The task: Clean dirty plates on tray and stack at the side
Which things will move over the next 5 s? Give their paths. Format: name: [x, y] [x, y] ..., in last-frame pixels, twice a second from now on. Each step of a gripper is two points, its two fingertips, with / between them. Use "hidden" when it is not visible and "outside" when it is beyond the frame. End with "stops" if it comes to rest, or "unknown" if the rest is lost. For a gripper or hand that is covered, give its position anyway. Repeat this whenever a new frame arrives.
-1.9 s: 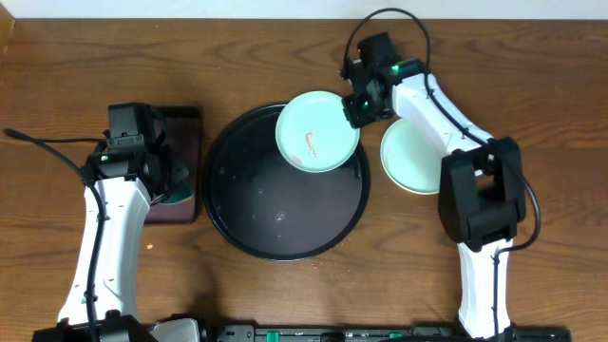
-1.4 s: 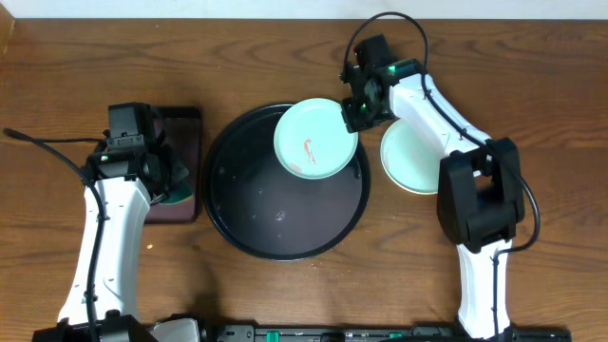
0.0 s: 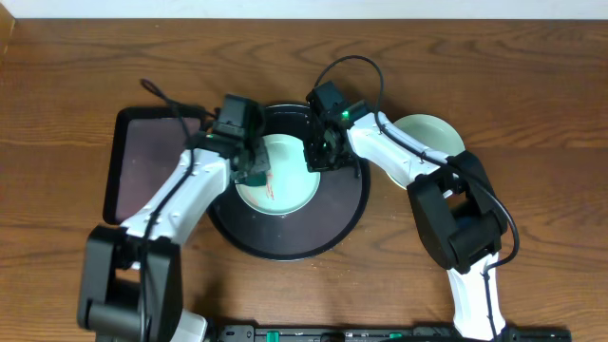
mint green plate: [277, 175] [278, 175] [278, 175] [278, 175] [278, 175] [278, 175] [278, 176] [282, 169] [293, 152] [301, 136] [307, 119]
green sponge: [253, 172] [261, 174] [270, 177] [268, 172] [267, 166] [261, 165] [255, 165] [231, 167] [183, 166] [165, 166] [167, 168]
robot's left gripper: [251, 161]/[253, 161] [279, 179]/[281, 179] [260, 166]/[262, 165] [274, 185]/[276, 184] [270, 154]/[272, 154] [261, 179]/[263, 179] [267, 155]/[270, 155] [230, 155]/[233, 155] [159, 153]/[161, 151] [155, 159]/[157, 157] [157, 161]/[160, 160]
robot's right gripper: [316, 166]/[316, 166] [316, 166]/[316, 166] [316, 166]/[316, 166] [316, 166]/[316, 166] [316, 166]/[316, 166] [315, 166]/[315, 166] [315, 166]/[315, 166] [315, 166]/[315, 166] [325, 157]/[325, 157] [331, 121]/[331, 121] [332, 111]/[332, 111]

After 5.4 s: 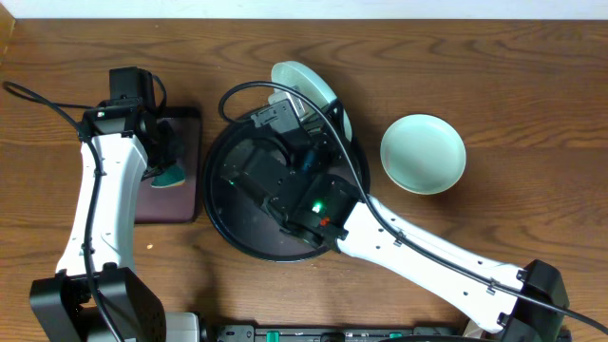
mint green plate: [312, 106] [302, 139] [360, 134] [411, 135] [424, 153] stops
robot's left gripper: [158, 161]/[160, 160] [158, 161]/[161, 159] [159, 161]/[161, 159] [158, 159]/[161, 158] [158, 153]/[160, 152] [164, 169]/[175, 166] [134, 145]/[169, 134] [111, 131]/[151, 114] stops
robot's right gripper: [337, 104]/[337, 104] [336, 132]/[336, 132] [403, 121]/[403, 121] [468, 150]/[468, 150] [444, 147]/[475, 155] [431, 123]/[468, 130] [439, 102]/[485, 108] [494, 66]/[563, 71] [515, 111]/[592, 113] [526, 72]/[606, 74] [532, 35]/outside

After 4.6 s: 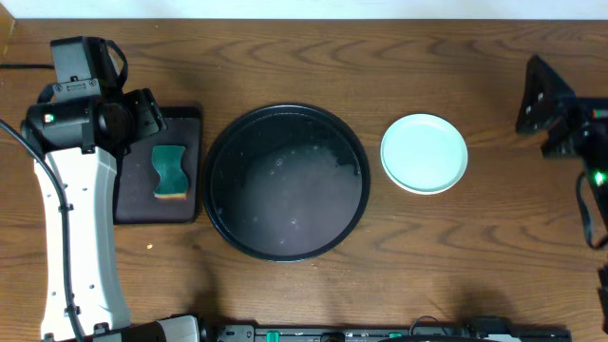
robot's left gripper: [111, 131]/[151, 115] [111, 131]/[151, 114] [111, 131]/[151, 114] [111, 131]/[151, 114] [111, 131]/[151, 114] [111, 131]/[151, 114] [111, 131]/[151, 114] [111, 132]/[151, 116] [121, 129]/[166, 118] [140, 181]/[182, 174] [152, 197]/[192, 192]
robot's right gripper: [531, 56]/outside [534, 39]/outside [518, 113]/[585, 121] [496, 168]/[555, 175] [468, 179]/[523, 181] [433, 197]/[482, 192] stops

